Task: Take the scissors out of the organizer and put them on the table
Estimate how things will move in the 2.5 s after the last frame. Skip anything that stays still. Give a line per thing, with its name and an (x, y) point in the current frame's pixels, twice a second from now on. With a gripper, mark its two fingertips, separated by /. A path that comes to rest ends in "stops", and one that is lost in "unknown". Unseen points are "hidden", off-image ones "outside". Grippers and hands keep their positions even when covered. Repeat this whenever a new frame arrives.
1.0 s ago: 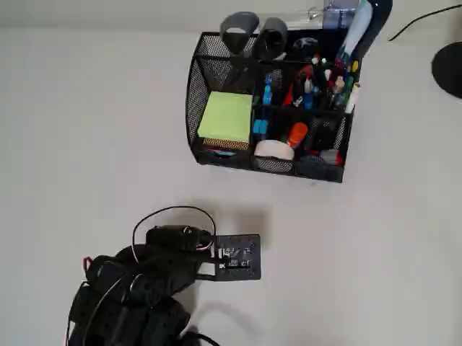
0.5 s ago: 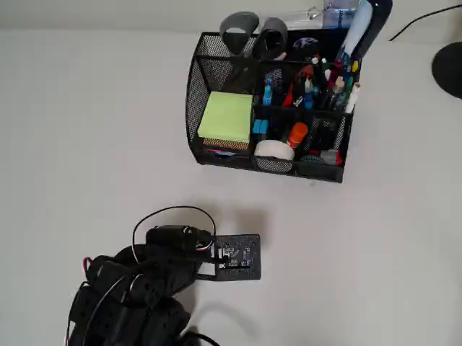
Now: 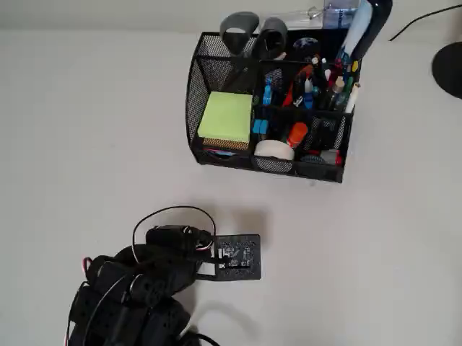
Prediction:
black gripper: (206, 235)/(201, 235) (202, 221)/(196, 220) (204, 156)/(197, 154) (217, 65)/(206, 61) (243, 44)/(233, 40) (268, 22)/(259, 19)

